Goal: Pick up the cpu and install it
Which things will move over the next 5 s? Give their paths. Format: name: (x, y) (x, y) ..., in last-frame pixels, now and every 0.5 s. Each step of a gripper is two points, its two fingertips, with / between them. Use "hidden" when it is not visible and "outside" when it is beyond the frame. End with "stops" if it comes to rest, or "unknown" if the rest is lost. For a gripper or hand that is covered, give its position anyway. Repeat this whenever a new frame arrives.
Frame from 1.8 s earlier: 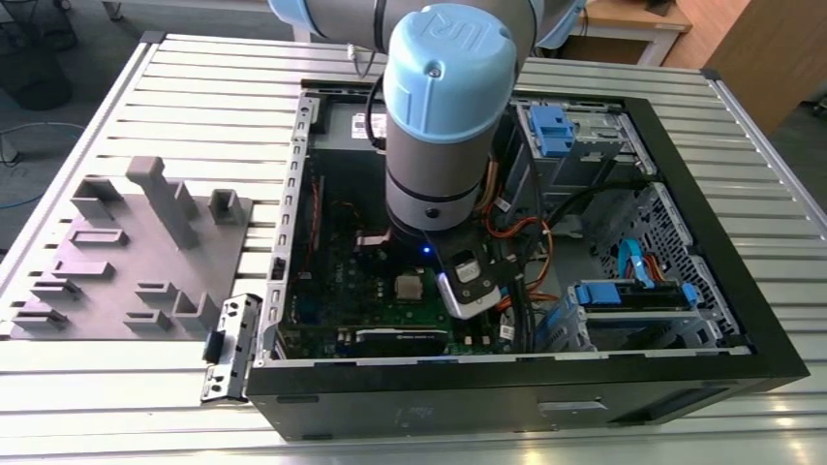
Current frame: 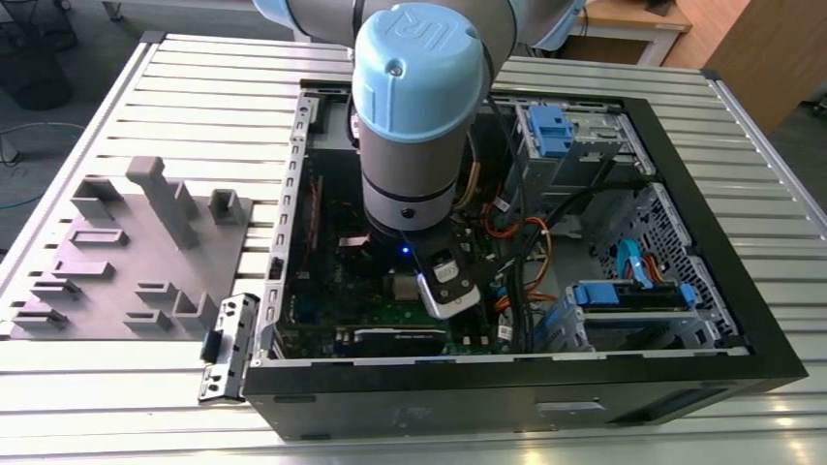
gripper: (429, 295)/(387, 294) (429, 295)/(387, 294) (429, 294)/(387, 293) (429, 292)/(387, 291) (429, 291)/(387, 290) (429, 291)/(387, 290) (423, 292)/(394, 291) (414, 292)/(402, 292) stops

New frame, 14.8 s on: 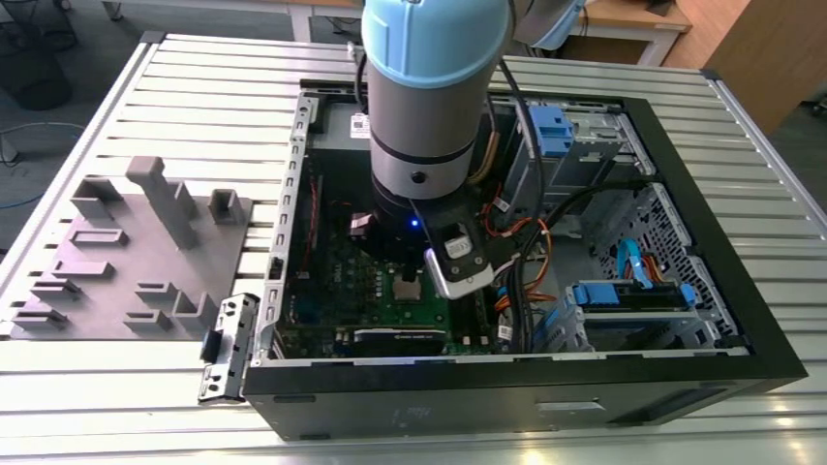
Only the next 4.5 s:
gripper: (416, 279)/(415, 279) (416, 278)/(416, 278) (417, 278)/(416, 278) (417, 278)/(417, 278) (418, 278)/(418, 278) (427, 278)/(426, 278) (436, 278)/(436, 278) stops

